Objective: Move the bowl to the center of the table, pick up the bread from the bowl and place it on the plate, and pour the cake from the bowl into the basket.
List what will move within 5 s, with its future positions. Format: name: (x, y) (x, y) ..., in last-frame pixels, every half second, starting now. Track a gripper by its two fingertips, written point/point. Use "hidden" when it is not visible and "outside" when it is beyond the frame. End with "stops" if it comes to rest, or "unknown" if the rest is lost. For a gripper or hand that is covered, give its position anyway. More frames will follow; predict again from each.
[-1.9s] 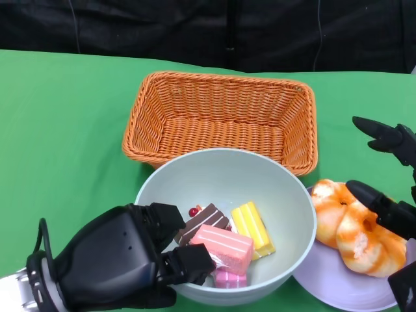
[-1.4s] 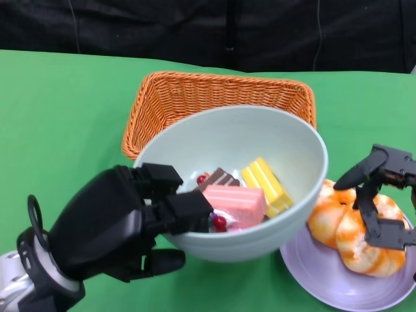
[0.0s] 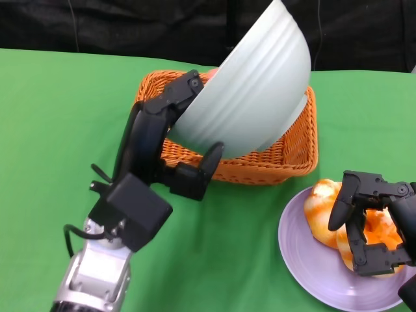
pale blue bowl: (244, 87) (243, 75) (219, 69) (200, 79) (185, 94) (177, 103) (187, 93) (212, 70) (228, 60) (238, 54) (229, 83)
left gripper: (221, 144)/(211, 115) (227, 122)/(209, 94) (202, 100)/(183, 83) (179, 101)/(168, 86) (160, 102)/(157, 95) (154, 100)/(155, 102) (162, 90)/(164, 94) (184, 68)/(186, 76) (196, 62)/(197, 69) (198, 60)/(198, 66) (199, 114)/(190, 106)
right gripper: (350, 217)/(331, 229) (349, 220)/(329, 232) (348, 222)/(328, 235) (346, 223)/(326, 237) (346, 224)/(325, 237) stops

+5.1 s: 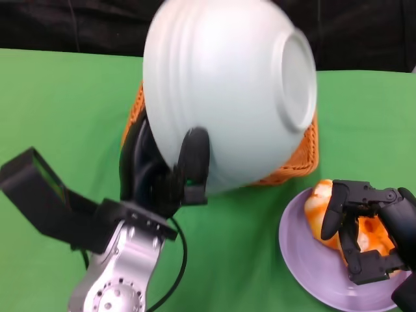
pale blue bowl: (227, 91) (227, 105) (214, 141) (202, 172) (196, 187) (187, 205) (178, 217) (169, 223) (161, 229) (157, 231) (157, 231)
left gripper: (200, 128)/(188, 116) (216, 164)/(198, 141) (215, 221)/(203, 193) (203, 264)/(202, 236) (186, 278)/(195, 258) (167, 287)/(181, 274) (163, 291)/(181, 275) (170, 295)/(192, 272) (176, 299)/(204, 269) (186, 291)/(211, 260) (199, 276)/(215, 247)
right gripper: (344, 225)/(324, 239) (344, 225)/(324, 239) (344, 224)/(324, 238) (345, 224)/(325, 238) (345, 224)/(326, 237) (345, 223)/(325, 236) (345, 223)/(325, 236) (344, 223)/(324, 236) (343, 224)/(323, 237) (338, 233)/(319, 244) (329, 247)/(313, 256)

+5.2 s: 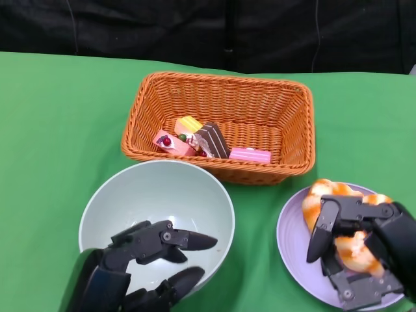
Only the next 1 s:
left gripper: (203, 270)/(216, 242) (181, 296)/(196, 280) (168, 311)/(184, 303)
right gripper: (325, 252)/(310, 261) (314, 273)/(300, 284) (308, 286)/(294, 297)

